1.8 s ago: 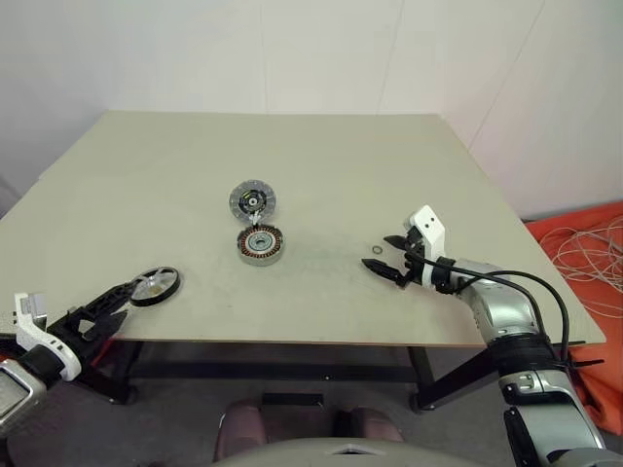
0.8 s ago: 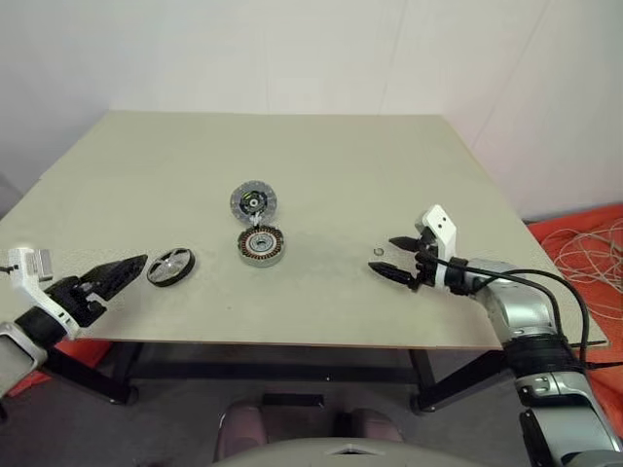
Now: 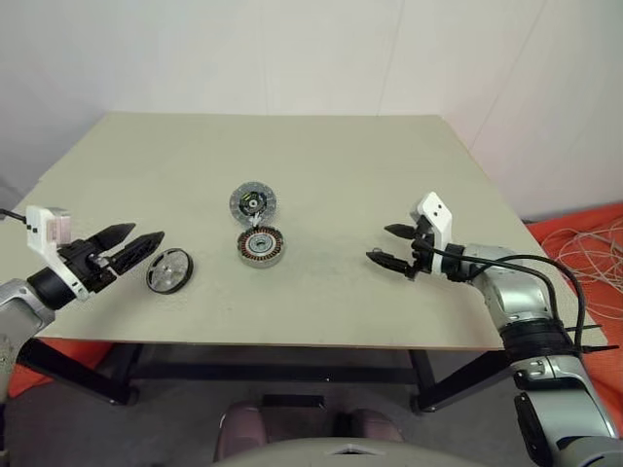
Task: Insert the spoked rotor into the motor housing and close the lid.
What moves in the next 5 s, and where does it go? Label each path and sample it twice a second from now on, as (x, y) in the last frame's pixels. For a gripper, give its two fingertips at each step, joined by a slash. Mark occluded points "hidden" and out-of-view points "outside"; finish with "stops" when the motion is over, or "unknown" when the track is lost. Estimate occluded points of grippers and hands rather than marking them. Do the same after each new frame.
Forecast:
spoked rotor: (169, 270) (169, 268) (169, 268) (171, 268) (176, 267) (181, 266) (182, 266) (182, 266) (179, 267) (176, 268) (173, 270)
motor housing with copper coils: (260, 245) (260, 245) (260, 245) (261, 245) (265, 245) (281, 254) (290, 266) (289, 269) (286, 268) (282, 268) (279, 268)
round motor lid with circuit board: (252, 201) (252, 201) (252, 201) (253, 201) (255, 201) (273, 206) (286, 214) (290, 218) (289, 219) (284, 220) (281, 220)
small metal ring: (377, 250) (377, 250) (377, 250) (379, 250) (385, 252) (390, 253) (390, 253) (390, 253) (388, 252) (380, 250) (369, 247)
left gripper: (165, 233)/(135, 224) (223, 230)/(199, 216) (250, 253)/(247, 226) (261, 270)/(270, 235) (264, 268)/(274, 238) (275, 271)/(288, 245) (279, 282)/(297, 255) (275, 283)/(295, 252) (273, 264)/(275, 227) (259, 254)/(244, 218) (234, 258)/(215, 226)
right gripper: (366, 253)/(384, 228) (357, 254)/(375, 227) (356, 265)/(371, 235) (360, 274)/(373, 242) (363, 274)/(376, 243) (362, 271)/(376, 241) (363, 270)/(376, 240) (364, 268)/(377, 238) (366, 259)/(386, 233) (365, 252)/(383, 233) (360, 250)/(371, 237)

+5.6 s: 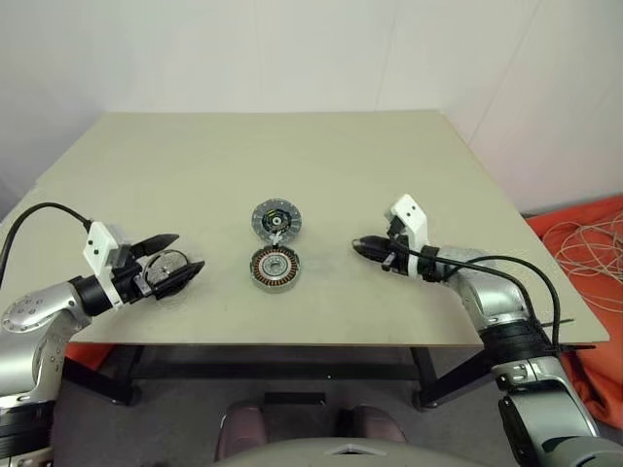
small metal ring: (356, 243) (300, 253) (273, 256) (271, 261) (272, 262) (273, 262) (274, 263) (276, 263) stops
left gripper: (204, 262)/(179, 235) (207, 281)/(183, 254) (208, 282)/(185, 256) (211, 283)/(187, 257) (214, 282)/(190, 256) (214, 281)/(191, 255) (215, 280)/(192, 254) (216, 279)/(193, 253) (217, 278)/(195, 251) (221, 275)/(199, 249) (222, 275)/(200, 249)
right gripper: (353, 247)/(356, 240) (298, 256)/(302, 247) (270, 259)/(275, 251) (268, 263)/(273, 255) (269, 264)/(274, 256) (270, 264)/(274, 257) (271, 265)/(275, 257) (270, 270)/(277, 253) (265, 278)/(278, 245) (257, 261)/(270, 232) (271, 249)/(274, 243)

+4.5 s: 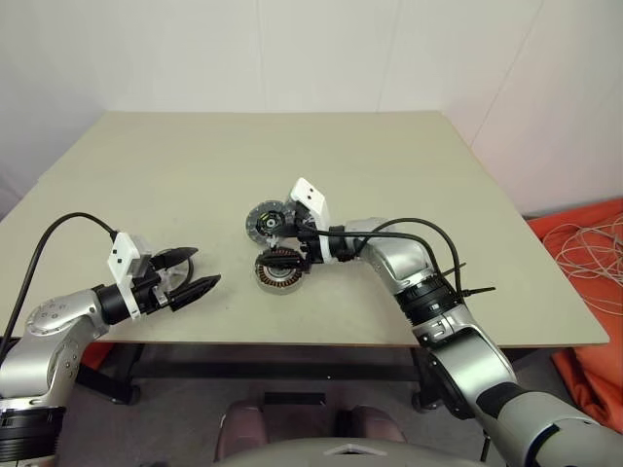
left gripper: (221, 275)/(199, 249) (222, 275)/(200, 249) (223, 275)/(200, 249) (223, 275)/(201, 249) (222, 275)/(199, 251) (221, 267)/(197, 248) (174, 247)/(169, 252) (160, 253)/(159, 278) (162, 263)/(163, 294) (172, 253)/(173, 287) (178, 244)/(179, 277)
right gripper: (257, 261)/(270, 232) (271, 249)/(274, 243) (273, 264)/(276, 259) (271, 263)/(274, 258) (273, 265)/(276, 260) (276, 263)/(279, 258) (302, 259)/(305, 245) (314, 272)/(317, 241) (318, 279)/(320, 241) stops

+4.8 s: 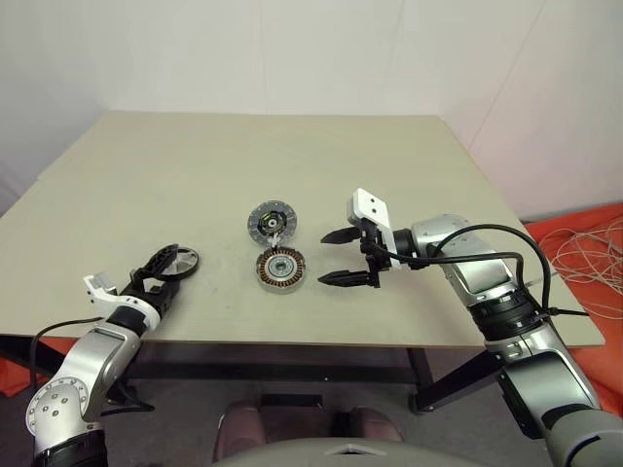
spoked rotor: (175, 264) (174, 261) (174, 258) (180, 253) (210, 246) (254, 247) (267, 248) (280, 250) (282, 255) (278, 258) (275, 261)
left gripper: (178, 244)/(179, 280) (177, 245)/(179, 272) (177, 246)/(179, 264) (183, 245)/(185, 259) (213, 242)/(211, 256) (258, 247)/(253, 259) (270, 248)/(265, 258) (282, 249)/(277, 258) (285, 244)/(283, 257) (287, 246)/(286, 261) (288, 249)/(289, 266)

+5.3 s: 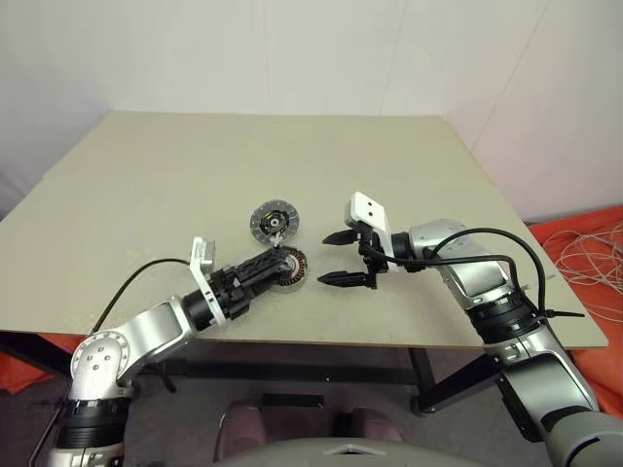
spoked rotor: (273, 263) (280, 256) (282, 258) (281, 260) (281, 262) (279, 264) (282, 280) stops
left gripper: (289, 250)/(291, 269) (303, 234)/(298, 250) (306, 244)/(300, 256) (258, 243)/(253, 252) (206, 243)/(198, 249) (205, 250)/(187, 251) (204, 256)/(179, 252) (210, 255)/(185, 252) (213, 255)/(189, 253) stops
right gripper: (316, 279)/(322, 242) (318, 281)/(324, 244) (319, 282)/(325, 245) (310, 270)/(316, 248) (301, 254)/(305, 255) (297, 253)/(301, 256) (292, 252)/(297, 256) (301, 237)/(308, 241) (309, 246)/(314, 249) (299, 267)/(313, 285) (279, 268)/(297, 290)

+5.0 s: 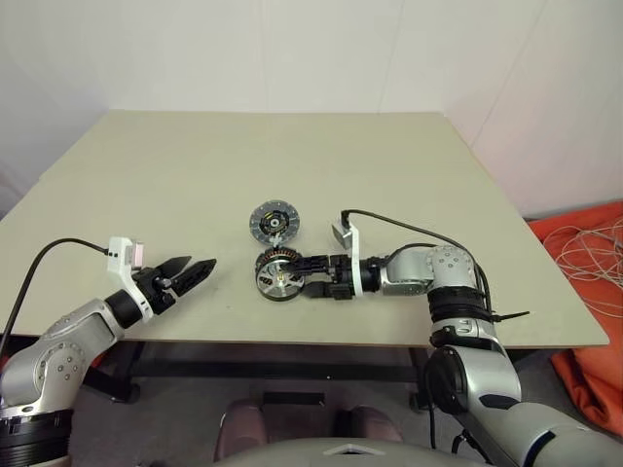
spoked rotor: (280, 279) (277, 270) (282, 216) (280, 188) (273, 220) (269, 239) stops
left gripper: (216, 259)/(192, 256) (219, 259)/(195, 257) (212, 250)/(201, 253) (209, 242)/(206, 250) (211, 234)/(210, 249) (220, 222)/(227, 244) (239, 224)/(250, 252) (240, 224)/(250, 254) (235, 228)/(245, 265) (231, 232)/(240, 276) (233, 238)/(239, 287)
right gripper: (279, 268)/(297, 290) (286, 271)/(291, 277) (293, 227)/(299, 226) (295, 201)/(300, 196) (292, 219)/(293, 227) (288, 230)/(291, 244) stops

